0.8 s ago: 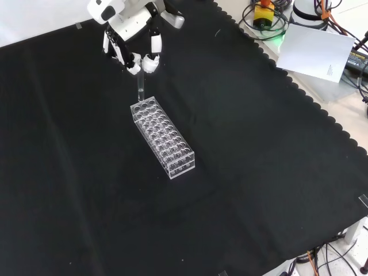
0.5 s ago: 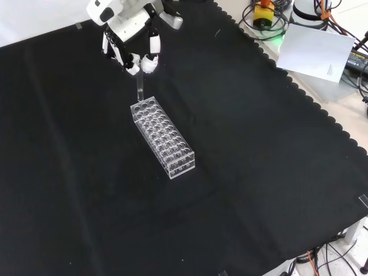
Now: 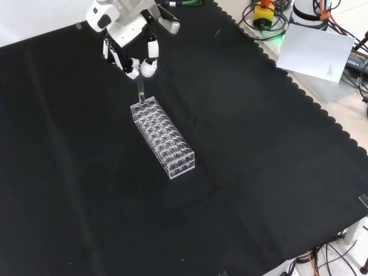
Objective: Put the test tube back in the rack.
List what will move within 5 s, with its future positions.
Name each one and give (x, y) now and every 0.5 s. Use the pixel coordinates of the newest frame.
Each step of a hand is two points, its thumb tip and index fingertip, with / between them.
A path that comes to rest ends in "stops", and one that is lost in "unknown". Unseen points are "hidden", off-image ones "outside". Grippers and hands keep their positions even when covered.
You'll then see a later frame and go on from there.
clear test tube: (140, 84) (140, 89) (140, 91) (140, 94) (138, 96) (137, 96) (138, 97) (138, 99) (137, 101) (137, 103) (138, 108)
white robot hand: (146, 72)/(135, 75) (145, 77)/(133, 80) (146, 81)/(134, 83) (145, 84)/(134, 86) (143, 85)/(132, 88) (142, 86)/(131, 89) (143, 87)/(131, 90) (142, 89)/(131, 92) (140, 90)/(129, 93) (139, 92)/(128, 95) (141, 98)/(131, 103)

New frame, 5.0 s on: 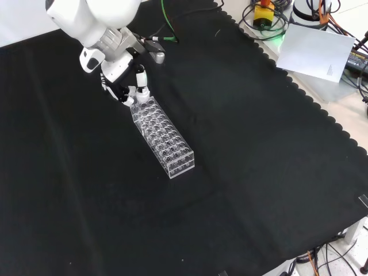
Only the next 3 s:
white robot hand: (141, 98)/(131, 103) (144, 103)/(133, 107) (146, 98)/(125, 105) (147, 93)/(117, 103) (145, 76)/(109, 84) (144, 50)/(103, 55) (146, 34)/(103, 37)

